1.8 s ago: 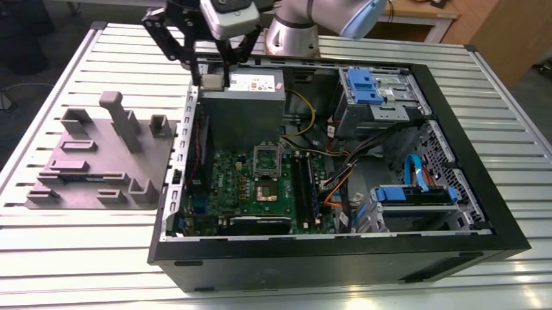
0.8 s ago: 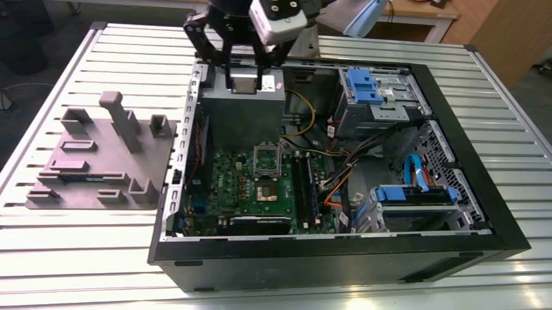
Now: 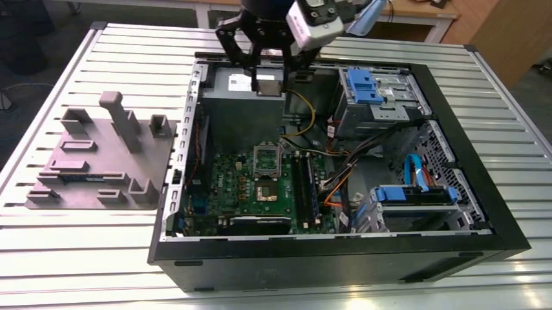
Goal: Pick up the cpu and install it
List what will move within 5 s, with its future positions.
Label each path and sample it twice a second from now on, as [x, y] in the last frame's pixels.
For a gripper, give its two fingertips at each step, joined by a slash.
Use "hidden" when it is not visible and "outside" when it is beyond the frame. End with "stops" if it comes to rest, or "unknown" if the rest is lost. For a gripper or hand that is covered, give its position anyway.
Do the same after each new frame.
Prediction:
silver square CPU: [269, 88] [273, 88] [276, 91] [276, 98] [276, 106] [276, 113] [275, 121] [275, 129] [275, 134] [274, 139] [274, 144]
gripper: [283, 90]/[258, 90] [289, 90]/[264, 90] [290, 91]/[265, 90] [290, 99]/[265, 99] [290, 112]/[265, 112] [290, 121]/[265, 120] [290, 127]/[265, 126] [290, 132]/[265, 131] [289, 137]/[265, 136] [289, 141]/[265, 141] [288, 144]/[264, 145]

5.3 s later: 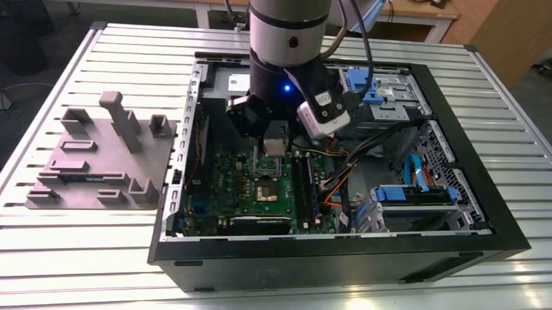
silver square CPU: [274, 147] [274, 149] [274, 150] [274, 150] [274, 151] [273, 154] [273, 157] [272, 161] [272, 165] [271, 169] [270, 173]
gripper: [288, 149]/[264, 151] [288, 151]/[264, 153] [288, 151]/[264, 153] [288, 151]/[264, 152] [287, 152]/[264, 153] [287, 156]/[264, 157] [287, 159]/[264, 160] [286, 164]/[264, 165] [286, 167]/[263, 168] [285, 171]/[263, 172] [283, 174]/[261, 174]

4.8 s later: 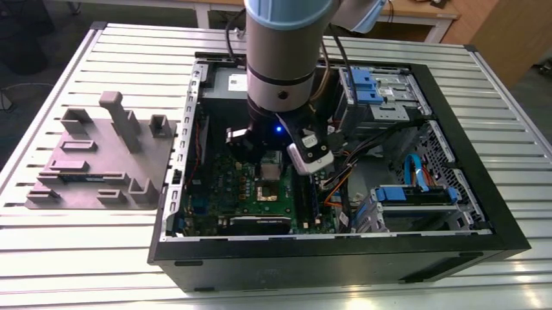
silver square CPU: [270, 171] [269, 175] [269, 178] [269, 179] [268, 181] [268, 184] [268, 186] stops
gripper: [284, 173]/[262, 173] [282, 176]/[260, 176] [282, 179]/[260, 180] [282, 182]/[260, 182] [282, 182]/[260, 183] [281, 185]/[260, 186] [280, 188]/[259, 189] stops

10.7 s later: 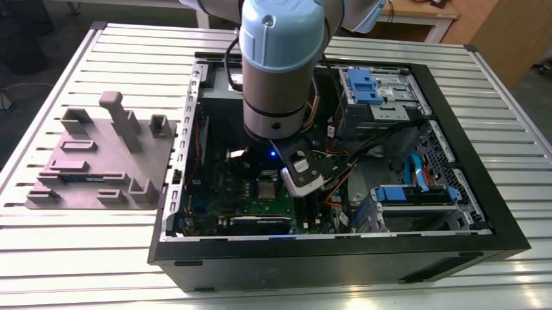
gripper: [282, 188]/[258, 189] [276, 186]/[264, 186] [271, 186]/[269, 186] [270, 186]/[270, 186] [269, 186]/[269, 186] [269, 186]/[269, 186] [269, 185]/[269, 185] [270, 180]/[270, 180] [270, 173]/[270, 173] [271, 166]/[271, 166] [271, 164]/[271, 164]

